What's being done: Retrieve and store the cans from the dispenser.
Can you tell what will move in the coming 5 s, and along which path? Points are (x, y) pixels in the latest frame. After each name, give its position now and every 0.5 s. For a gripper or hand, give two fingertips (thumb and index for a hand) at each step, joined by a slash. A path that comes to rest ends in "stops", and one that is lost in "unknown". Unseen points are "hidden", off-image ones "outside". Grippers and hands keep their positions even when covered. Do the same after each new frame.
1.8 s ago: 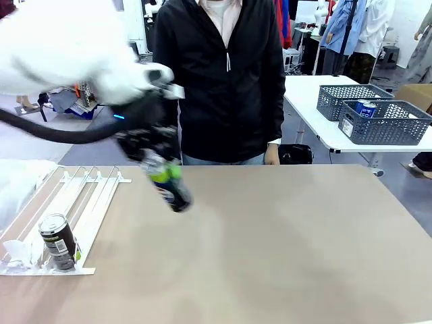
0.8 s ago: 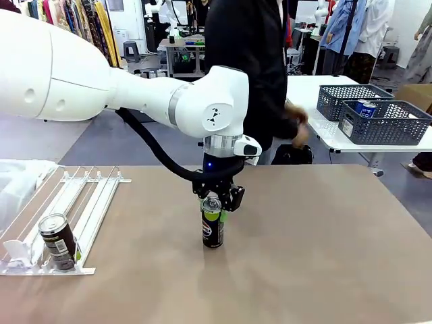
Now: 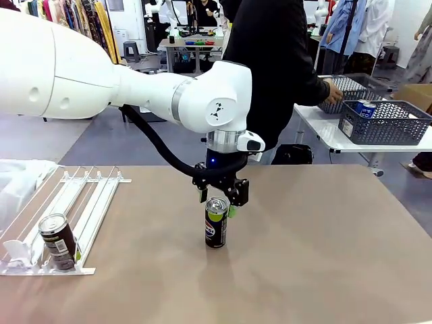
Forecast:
black and lime Pepsi can: (216, 223) (216, 223) (216, 223) (216, 223) (216, 223) (216, 223) (216, 223) (216, 223) (216, 223) (236, 209) (312, 159)
gray perforated plastic basket: (353, 94) (395, 92) (388, 121) (369, 158) (350, 194) (346, 202) stops
hand on the left: (340, 91)/(342, 99) (365, 90)/(367, 100) (324, 112)/(324, 122) (267, 139)/(265, 148) (210, 167)/(206, 174) (206, 171)/(201, 179) (214, 168)/(210, 178) (221, 169)/(211, 180) (227, 187)/(209, 198) (250, 199)/(241, 205) (322, 138)/(328, 147)
hand on the right: outside (370, 70)/(378, 79) (344, 94)/(352, 103) (312, 125)/(318, 133) (280, 156)/(285, 163) (280, 163)/(285, 169) (285, 163)/(289, 169) (278, 166)/(281, 173) (268, 167)/(271, 174) (270, 163)/(274, 170) (272, 163)/(276, 169)
robot's left gripper: (230, 218)/(204, 204) (230, 205)/(203, 194) (147, 118)/(123, 133) (2, 145)/(8, 181) outside/(7, 185) outside/(6, 184) (0, 149)/(6, 186) (57, 177)/(26, 196) (45, 221)/(3, 215) (54, 215)/(12, 213) (68, 217)/(28, 216)

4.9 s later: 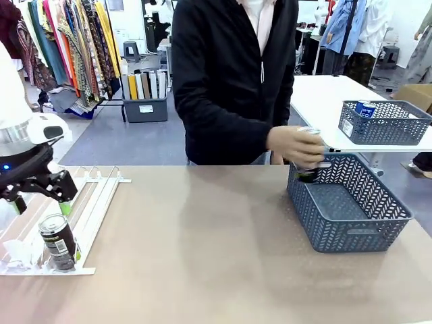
black and lime Pepsi can: (308, 155) (328, 176) (333, 180) stops
black and lime Pepsi can: (60, 242) (60, 242) (60, 242) (60, 243) (58, 240) (31, 202) (17, 190) (38, 194) (122, 200) (207, 207) (207, 211)
hand on the left: (317, 133)/(323, 141) (339, 160)/(346, 169) (320, 156)/(321, 167) (239, 154)/(236, 159) (209, 161)/(205, 164) (210, 164)/(207, 171) (213, 167)/(209, 175) (205, 166)/(201, 173) outside outside outside
hand on the right: (271, 163)/(275, 170) (274, 162)/(278, 167) outside (283, 165)/(288, 171) (283, 165)/(287, 171) (286, 164)/(290, 171) (288, 164)/(292, 171) (282, 165)/(286, 172) (275, 165)/(279, 171) (269, 164)/(273, 171) (268, 164)/(272, 171)
robot's left gripper: (65, 215)/(25, 213) (73, 236)/(34, 236) (76, 239)/(38, 239) (72, 241)/(47, 241) (71, 239)/(46, 239) (40, 195)/(11, 196) (19, 183)/outside (30, 184)/(1, 186) (161, 180)/(139, 177) (216, 211)/(198, 203) (216, 217)/(199, 208)

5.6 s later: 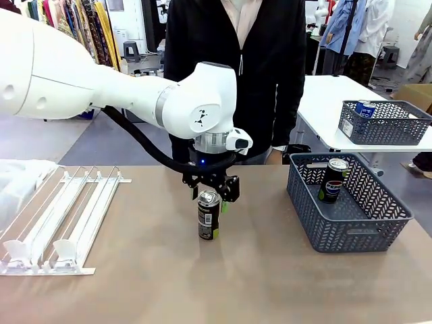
black and lime Pepsi can: (333, 180) (333, 180) (333, 180) (333, 180) (333, 180) (333, 180) (333, 180) (333, 180) (333, 180) (333, 180) (334, 163)
black and lime Pepsi can: (209, 215) (209, 215) (209, 215) (272, 168) (305, 174) (311, 179) (311, 179) (311, 179) (311, 179) (311, 179) (316, 163)
gray perforated plastic basket: (346, 202) (346, 202) (346, 202) (346, 202) (346, 202) (346, 202) (346, 202) (346, 202) (346, 202) (346, 202) (350, 184)
hand on the left: outside outside (222, 182)/(200, 193) (276, 143)/(271, 158) (311, 158)/(318, 166) (309, 151)/(304, 164) (216, 160)/(212, 166) (209, 162)/(205, 167) (224, 161)/(219, 167) (259, 158)/(253, 171) (304, 143)/(301, 165)
hand on the right: (267, 164)/(271, 171) (267, 163)/(271, 169) (267, 162)/(271, 167) (266, 161)/(270, 166) (267, 161)/(271, 166) (271, 161)/(275, 167) (279, 164)/(283, 170) (287, 160)/(292, 167) (295, 156)/(300, 164) (319, 151)/(329, 161) (343, 135)/(358, 146)
robot's left gripper: (222, 213)/(196, 201) (219, 181)/(189, 173) (135, 138)/(110, 150) (11, 157)/(7, 189) (5, 163)/(9, 196) (1, 161)/(4, 194) stops

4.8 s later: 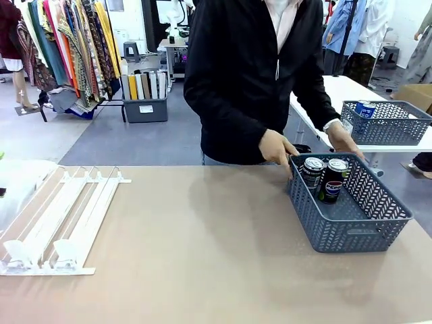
black and lime Pepsi can: (333, 180) (335, 137) (337, 94) (333, 75) (337, 93) (340, 98) stops
black and lime Pepsi can: (311, 179) (325, 140) (340, 101) (339, 82) (343, 98) (347, 104) stops
gray perforated plastic basket: (346, 202) (357, 158) (367, 113) (354, 83) (353, 97) (355, 103) stops
hand on the left: (298, 154)/(292, 178) (314, 126)/(314, 145) (329, 98)/(337, 113) (338, 80)/(342, 89) (341, 95)/(340, 102) (308, 123)/(304, 132) (232, 152)/(228, 161) (182, 169)/(178, 178) outside outside outside
hand on the right: (348, 148)/(365, 161) (337, 114)/(348, 124) (327, 80)/(332, 88) (316, 63)/(320, 71) outside (299, 113)/(302, 120) (285, 141)/(290, 145) (272, 164)/(278, 167) (267, 170)/(271, 176) (266, 168)/(271, 174) (267, 165)/(271, 172)

